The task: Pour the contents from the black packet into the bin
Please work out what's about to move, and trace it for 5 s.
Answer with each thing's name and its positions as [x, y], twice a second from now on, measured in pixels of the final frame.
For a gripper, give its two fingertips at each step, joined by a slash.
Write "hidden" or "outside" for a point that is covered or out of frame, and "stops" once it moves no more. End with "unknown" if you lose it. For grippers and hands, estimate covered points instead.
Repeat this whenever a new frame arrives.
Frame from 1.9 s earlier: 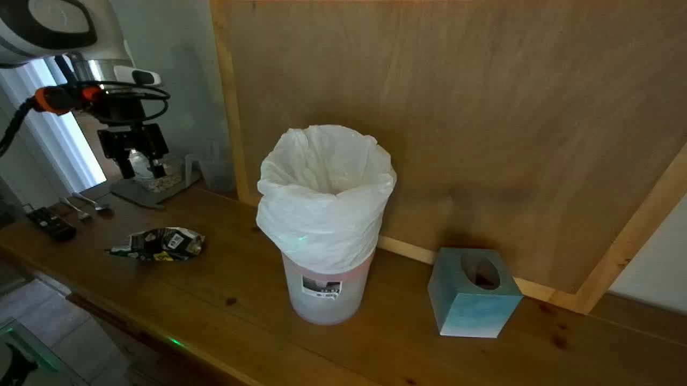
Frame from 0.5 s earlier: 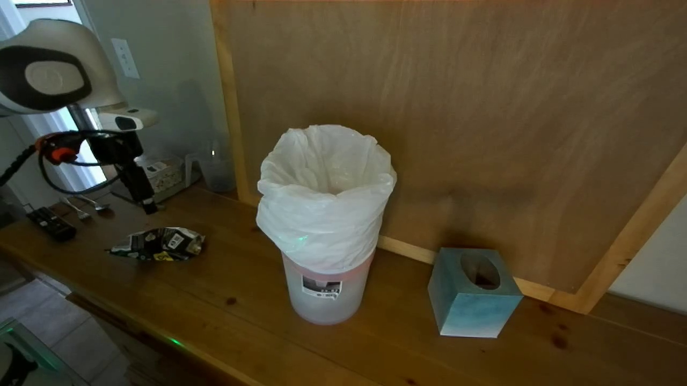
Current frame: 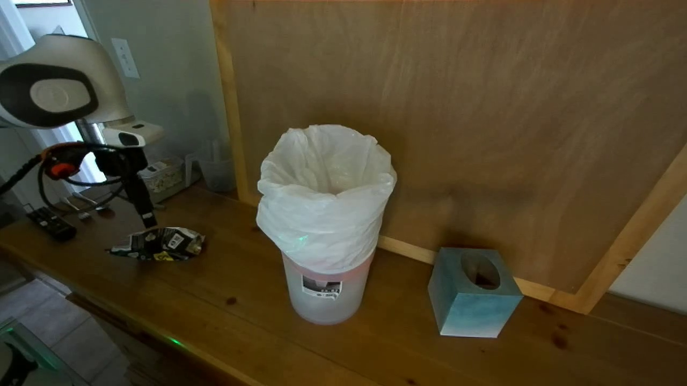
black snack packet: [160, 244] [160, 244] [160, 244] [160, 244] [160, 244] [160, 245] [160, 239] [155, 221] [145, 197] [145, 171] [157, 144]
gripper: [152, 225]/[145, 210] [153, 227]/[149, 218] [152, 231]/[148, 217] [154, 233]/[152, 227] [156, 235]/[154, 229] [157, 236]/[156, 231] [157, 232]/[157, 232] [152, 210]/[152, 209] [138, 173]/[138, 173] [138, 172]/[138, 172] [153, 136]/[152, 136]

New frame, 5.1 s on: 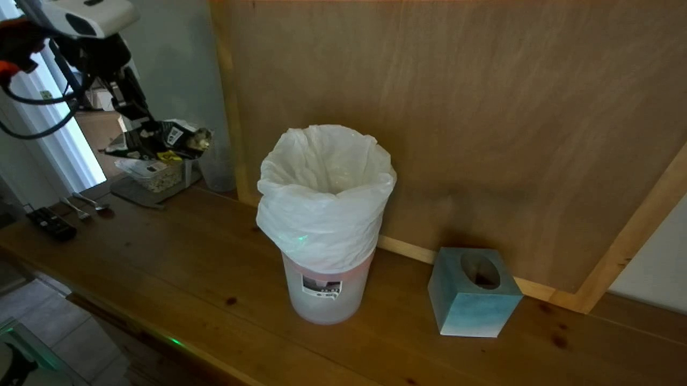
black snack packet: [159, 140] [166, 121] [172, 105] [177, 101] [187, 84] [196, 70] [201, 69] [234, 81] [253, 67] [265, 67] [277, 68]
gripper: [154, 130]/[154, 130] [164, 96]/[164, 96] [164, 91]/[164, 91] [169, 88]/[169, 88] [179, 66]/[179, 65] [198, 48]/[198, 47] [199, 49]/[200, 48] [227, 59]/[227, 59] [245, 41]/[246, 41] [259, 39]/[260, 38] [273, 44]/[273, 43]

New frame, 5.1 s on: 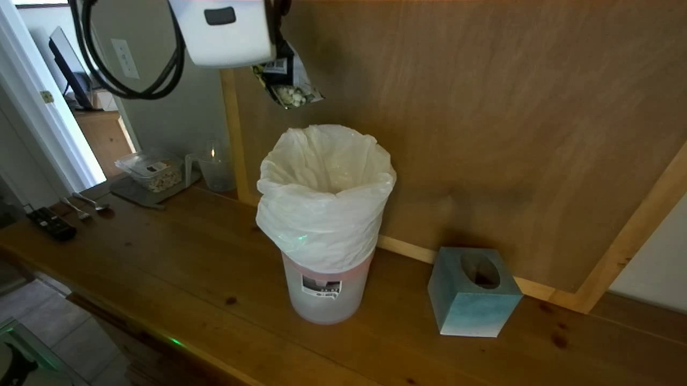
black snack packet: [278, 69] [287, 71] [296, 76] [291, 81] [273, 86] [237, 98] [208, 118] [187, 131] [169, 139] [149, 173] [154, 197]
gripper: [274, 43]/[275, 43] [284, 46]/[284, 45] [292, 51]/[292, 51] [286, 58]/[287, 58] [267, 66]/[268, 65] [236, 81]/[236, 81] [202, 108]/[202, 107] [195, 113]/[195, 112] [168, 126]/[168, 126] [142, 162]/[142, 162] [149, 189]/[149, 189]

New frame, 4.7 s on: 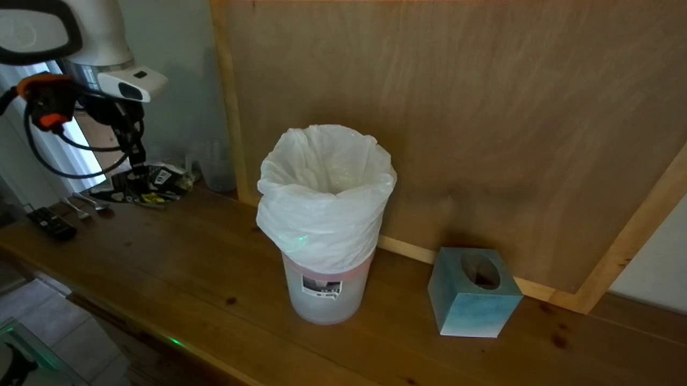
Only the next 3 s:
black snack packet: [143, 184] [159, 203] [169, 217] [171, 224] [173, 231] stops
gripper: [141, 173]/[141, 173] [154, 195]/[153, 195] [164, 211]/[163, 211] [168, 220]/[166, 218] [176, 217]/[165, 206] [177, 189]/[157, 175] [163, 155]/[140, 146]

